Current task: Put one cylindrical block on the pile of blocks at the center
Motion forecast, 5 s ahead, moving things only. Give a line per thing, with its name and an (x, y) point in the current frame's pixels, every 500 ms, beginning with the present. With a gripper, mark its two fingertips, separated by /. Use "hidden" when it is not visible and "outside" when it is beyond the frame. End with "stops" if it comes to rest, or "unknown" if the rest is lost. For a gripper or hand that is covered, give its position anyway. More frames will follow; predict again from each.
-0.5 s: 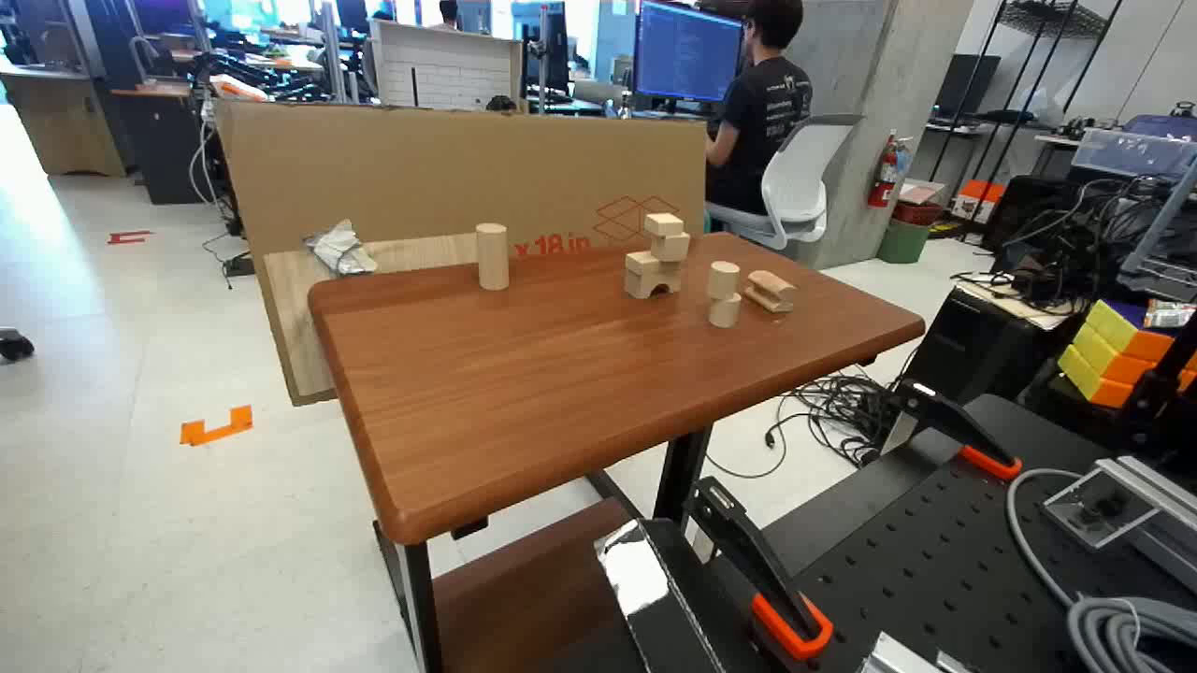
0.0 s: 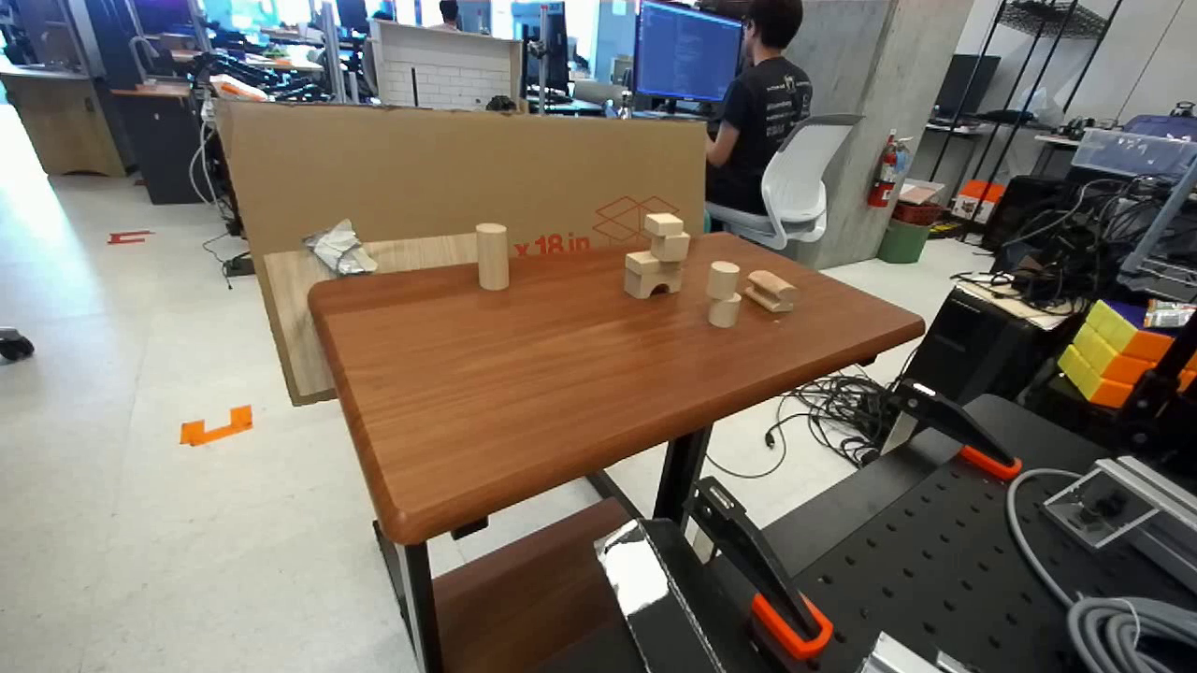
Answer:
short wooden cylinder block: (724, 280) (724, 280) (724, 280) (724, 280) (724, 280) (724, 280) (724, 280) (724, 280) (724, 245) (724, 200) (719, 163)
gripper: outside outside outside (884, 119)/(829, 112) (845, 196)/(788, 200) (813, 223)/(755, 230) (790, 250)/(732, 260) (770, 274)/(719, 286) (738, 289)/(719, 295) (733, 259)/(714, 265) (738, 156)/(717, 156)

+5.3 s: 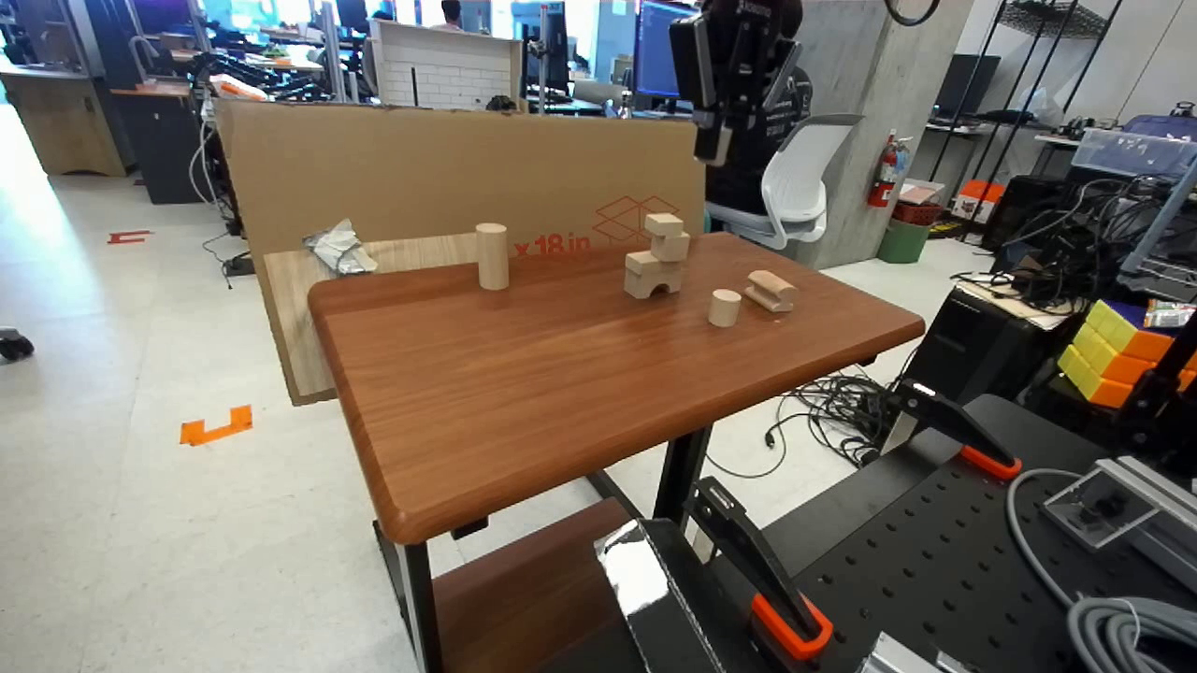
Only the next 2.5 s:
short wooden cylinder block: (713, 148) (697, 162) (684, 176) (672, 190) (669, 198) (668, 203)
gripper: (730, 159)/(708, 159) (712, 174)/(690, 175) (693, 184)/(671, 185) (683, 202)/(661, 204) (683, 208)/(661, 210) (691, 208)/(654, 211)

